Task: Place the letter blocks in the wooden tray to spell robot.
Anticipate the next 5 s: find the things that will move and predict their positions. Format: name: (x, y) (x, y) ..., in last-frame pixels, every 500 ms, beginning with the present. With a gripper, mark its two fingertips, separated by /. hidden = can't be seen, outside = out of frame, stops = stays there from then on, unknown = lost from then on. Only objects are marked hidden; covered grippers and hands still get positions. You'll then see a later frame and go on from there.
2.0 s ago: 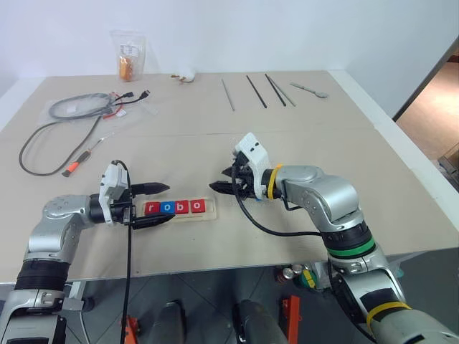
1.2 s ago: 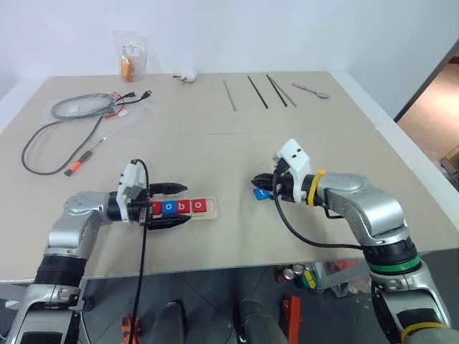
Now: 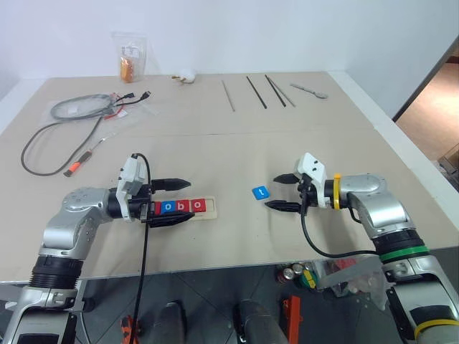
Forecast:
blue letter t block: (261, 193) (261, 193) (261, 193) (261, 193) (261, 193) (260, 192) (260, 191) (260, 189) (249, 194) (239, 200) (254, 196)
left gripper: (191, 183)/(195, 214) (185, 183)/(189, 214) (183, 181)/(188, 212) (183, 180)/(188, 210) (183, 180)/(188, 210) (184, 180)/(190, 209) (187, 181)/(192, 210) (189, 181)/(194, 210) (189, 181)/(194, 210) (190, 180)/(195, 209) (202, 179)/(206, 207)
right gripper: (273, 179)/(264, 204) (264, 180)/(256, 204) (264, 181)/(255, 204) (264, 182)/(253, 203) (264, 185)/(253, 203) (264, 188)/(256, 200) (265, 186)/(256, 198) (265, 186)/(256, 196) (255, 190)/(245, 200) (245, 196)/(235, 206) (259, 194)/(248, 202)

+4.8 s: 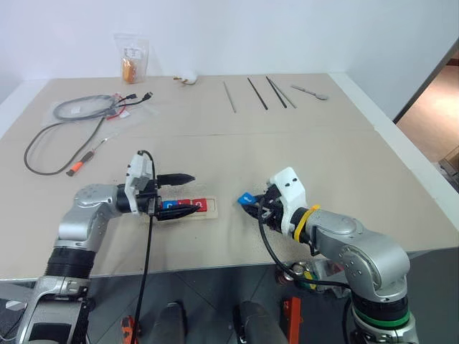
blue letter t block: (247, 199) (264, 192) (270, 172) (270, 179) (270, 184) stops
left gripper: (195, 178)/(200, 207) (212, 180)/(214, 208) (215, 180)/(217, 208) (217, 178)/(219, 206) (217, 177)/(219, 206) (203, 176)/(207, 208) (191, 171)/(199, 202) (184, 166)/(193, 196) (183, 165)/(192, 194) (185, 162)/(195, 192) (187, 162)/(197, 191)
right gripper: (252, 196)/(242, 205) (270, 190)/(258, 196) (275, 173)/(263, 177) (286, 162)/(267, 171) (298, 147)/(274, 160) (284, 160)/(271, 181) (274, 173)/(264, 195) (267, 174)/(256, 196) (268, 175)/(258, 196) (275, 175)/(262, 194) (278, 178)/(264, 194)

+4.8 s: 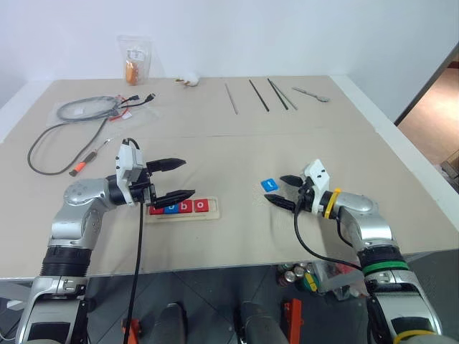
blue letter t block: (268, 184) (266, 183) (265, 182) (253, 180) (232, 194) (241, 201) (264, 197) (273, 196) (271, 197) (268, 196) (265, 196)
left gripper: (186, 161)/(196, 191) (189, 163)/(198, 192) (191, 164)/(199, 192) (189, 164)/(198, 192) (185, 164)/(195, 191) (189, 165)/(199, 192) (205, 167)/(211, 194) (213, 167)/(218, 195) (209, 170)/(214, 200) (200, 170)/(206, 201) (193, 168)/(201, 197)
right gripper: (279, 178)/(264, 195) (277, 179)/(264, 192) (274, 181)/(263, 190) (261, 178)/(252, 187) (240, 191)/(232, 202) (249, 199)/(240, 209) (272, 196)/(261, 204) (283, 192)/(262, 204) (292, 186)/(271, 203) (286, 184)/(271, 204) (273, 187)/(260, 208)

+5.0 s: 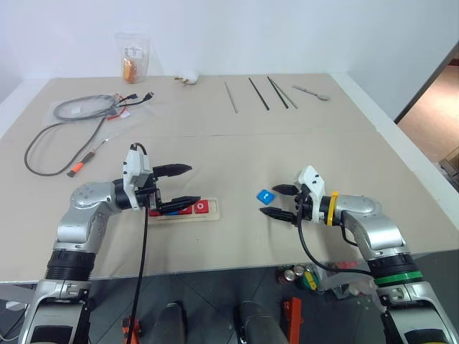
blue letter t block: (265, 196) (254, 197) (242, 198) (228, 201) (219, 201) (216, 204) (213, 205) (210, 206) stops
left gripper: (192, 168)/(201, 197) (189, 170)/(197, 199) (186, 172)/(194, 200) (173, 178)/(180, 207) (166, 183)/(173, 213) (165, 184)/(174, 213) (167, 183)/(177, 213) (171, 182)/(180, 211) (170, 179)/(180, 205) (166, 176)/(178, 197) (172, 176)/(182, 198)
right gripper: (272, 188)/(259, 209) (259, 190)/(249, 207) (247, 192)/(239, 206) (230, 194)/(227, 208) (220, 193)/(220, 208) (217, 195)/(219, 210) (213, 196)/(216, 211) (209, 197)/(212, 213) (210, 190)/(212, 210) (214, 178)/(214, 202) (210, 197)/(208, 209)

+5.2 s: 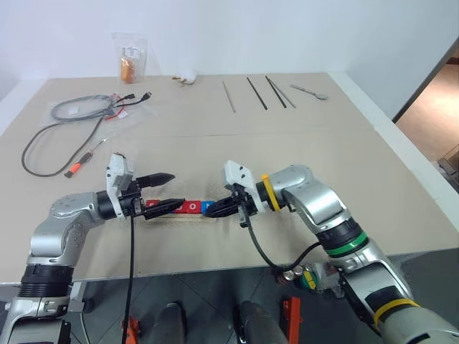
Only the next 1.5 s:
left gripper: (176, 176)/(185, 199) (169, 180)/(180, 206) (167, 180)/(176, 206) (164, 181)/(174, 206)

